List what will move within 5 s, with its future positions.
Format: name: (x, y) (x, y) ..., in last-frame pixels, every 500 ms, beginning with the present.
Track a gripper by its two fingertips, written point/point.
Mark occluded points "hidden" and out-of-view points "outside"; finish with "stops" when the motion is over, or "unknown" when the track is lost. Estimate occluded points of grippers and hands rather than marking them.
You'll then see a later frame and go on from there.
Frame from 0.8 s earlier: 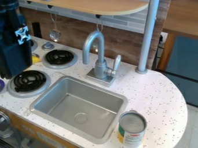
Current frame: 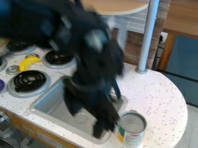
tin can with printed label: (132, 129) (132, 129) (132, 129) (132, 129) (132, 129) (132, 129) (139, 126) (144, 116) (144, 107) (143, 101) (143, 101)
black robot gripper: (73, 116)/(97, 137) (80, 142)/(102, 146) (83, 147)/(104, 147) (91, 146)/(112, 147) (98, 145)/(119, 147) (107, 144)/(128, 147) (121, 140)/(141, 147) (128, 130)/(146, 140) (128, 121)/(145, 130) (124, 117)/(141, 125) (114, 121)/(132, 131)

